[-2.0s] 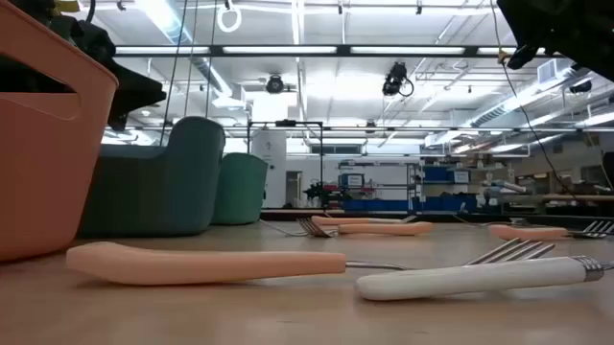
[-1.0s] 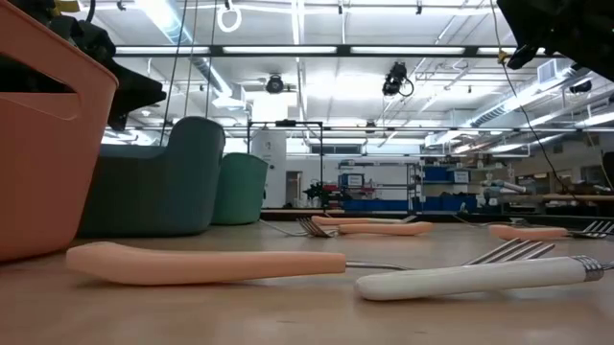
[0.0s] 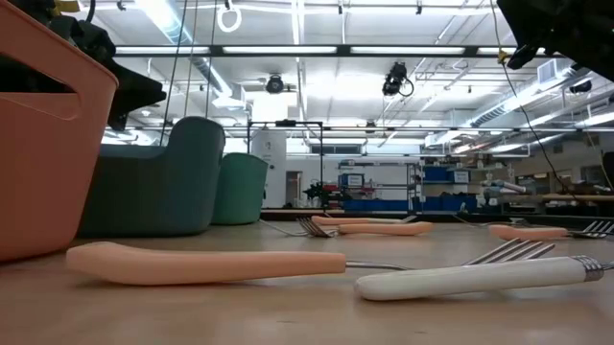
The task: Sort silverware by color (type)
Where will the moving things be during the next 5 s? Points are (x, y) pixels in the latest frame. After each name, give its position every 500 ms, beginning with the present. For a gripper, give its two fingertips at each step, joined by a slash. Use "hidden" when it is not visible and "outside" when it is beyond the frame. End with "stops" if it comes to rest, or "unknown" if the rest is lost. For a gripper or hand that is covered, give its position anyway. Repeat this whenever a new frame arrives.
robot's left gripper: (165, 96)/(162, 88) (165, 96)/(162, 88) (165, 96)/(162, 88) (169, 92)/(166, 84) (169, 94)/(167, 83) (170, 81)/(167, 71) (169, 64)/(168, 54) (168, 73)/(169, 63) (167, 93)/(169, 85) (164, 64)/(165, 53) (178, 16)/(180, 6)
robot's right gripper: outside/(496, 1) outside/(496, 1) outside/(496, 1) outside/(496, 1) outside outside outside/(511, 1) outside/(508, 5) (493, 27)/(492, 38) (487, 29)/(485, 41) (434, 19)/(434, 29)

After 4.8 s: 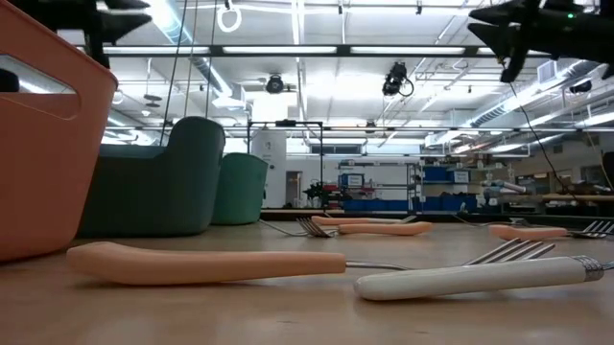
robot's left gripper: (158, 14)/(158, 3) (207, 30)/(210, 23) (220, 30)/(223, 24) (220, 31)/(224, 24) (220, 32)/(223, 25) (220, 33)/(223, 26) (218, 40)/(221, 33) (217, 43)/(221, 37) (227, 68)/(231, 63) stops
robot's right gripper: (464, 14)/(462, 26) (399, 46)/(401, 53) (371, 110)/(375, 113) (347, 129)/(352, 132) (334, 154)/(338, 155) (343, 171)/(344, 172) (356, 182)/(355, 181) (368, 194)/(367, 192) (381, 215)/(378, 213) (374, 222)/(371, 219) (375, 223)/(374, 222)

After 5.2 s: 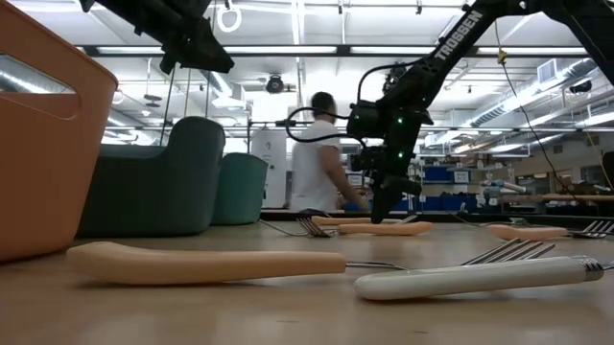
fork with peach handle: (363, 220) (343, 173) (323, 125) (303, 78) (287, 53) (272, 29) (265, 8) (264, 6) (262, 5) (258, 9) (201, 22)
robot's left gripper: (230, 71)/(234, 66) (230, 71)/(234, 66) (229, 72)/(234, 67) (234, 62)/(239, 56) (238, 50)/(243, 43) (244, 33)/(250, 19) (249, 7)/outside (251, 6)/outside (262, 0)/outside (263, 2)/outside outside
robot's right gripper: (378, 223)/(377, 223) (374, 199)/(374, 199) (353, 161)/(353, 161) (309, 74)/(309, 74) (291, 49)/(291, 49) (277, 28)/(277, 28) (268, 6)/(268, 7) outside outside (263, 5)/(264, 10) (281, 20)/(282, 27)

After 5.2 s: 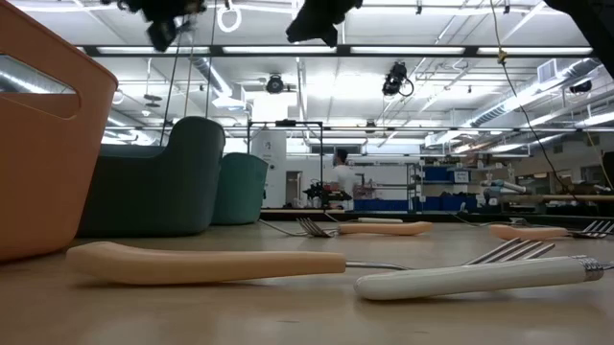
fork with peach handle: (176, 28) (110, 74) (105, 112) hidden hidden hidden hidden hidden hidden hidden hidden
robot's left gripper: (199, 15)/(198, 8) (106, 96)/(104, 91) (92, 123)/(87, 116) (111, 126)/(105, 114) (178, 111)/(176, 100) (177, 111)/(178, 99) (192, 100)/(193, 87) (193, 101)/(195, 88) (193, 101)/(195, 88) (195, 103)/(197, 91) (198, 106)/(201, 95)
robot's right gripper: (291, 31)/(292, 38) (293, 35)/(294, 42) (297, 45)/(299, 50) (332, 76)/(333, 80) (335, 107)/(337, 108) (353, 159)/(355, 159) (371, 181)/(372, 182) (374, 184)/(377, 186) (380, 209)/(382, 209) (379, 218)/(381, 218) (388, 221)/(391, 221)

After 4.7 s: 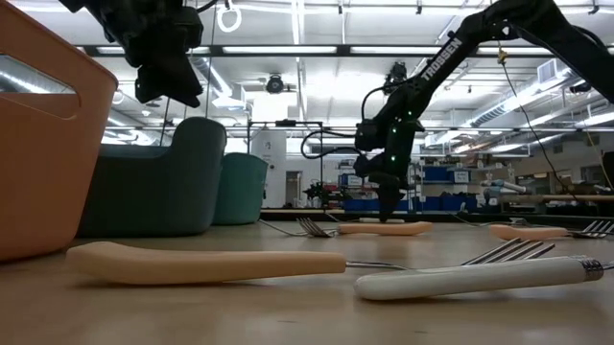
fork with white handle: (366, 219) (372, 220) (373, 220) (372, 220) (372, 220) (372, 220) (373, 221) (375, 221) (370, 221) (341, 219) (326, 219)
robot's left gripper: (196, 105)/(199, 93) (198, 106)/(201, 95) (198, 106)/(201, 95) (198, 106)/(201, 95) (198, 106)/(201, 95) (198, 106)/(201, 95) (198, 106)/(201, 95) (198, 106)/(201, 95) (198, 106)/(201, 95) (219, 94)/(225, 81) (251, 59)/(256, 45)
robot's right gripper: (384, 220)/(386, 220) (388, 222)/(390, 222) (390, 219)/(390, 219) (389, 221)/(390, 221) (389, 212)/(394, 213) (368, 210)/(375, 208) (378, 219)/(386, 219) (386, 227)/(390, 227) (385, 217)/(387, 218) (349, 153)/(349, 154) (325, 118)/(325, 119)

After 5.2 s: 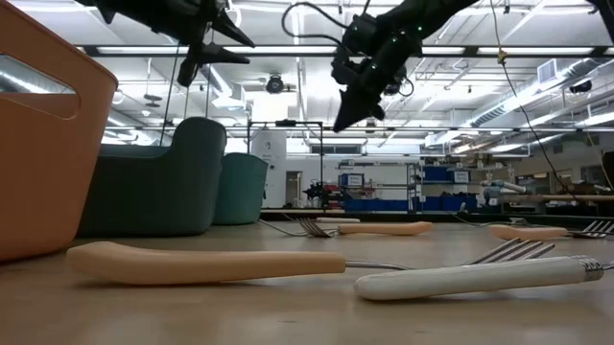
robot's left gripper: (250, 62)/(255, 48) (248, 65)/(253, 52) (256, 88)/(262, 78) (294, 113)/(299, 107) (325, 146)/(331, 142) (325, 193)/(332, 191) (318, 202)/(325, 200) (304, 205)/(311, 201) (299, 204)/(307, 198) (302, 202)/(307, 199) (311, 199)/(311, 199)
robot's right gripper: (337, 130)/(338, 131) (356, 156)/(359, 158) (351, 149)/(356, 152) (339, 92)/(344, 96) (353, 96)/(358, 100) (361, 96)/(365, 100) (359, 94)/(363, 98) (351, 91)/(355, 96) stops

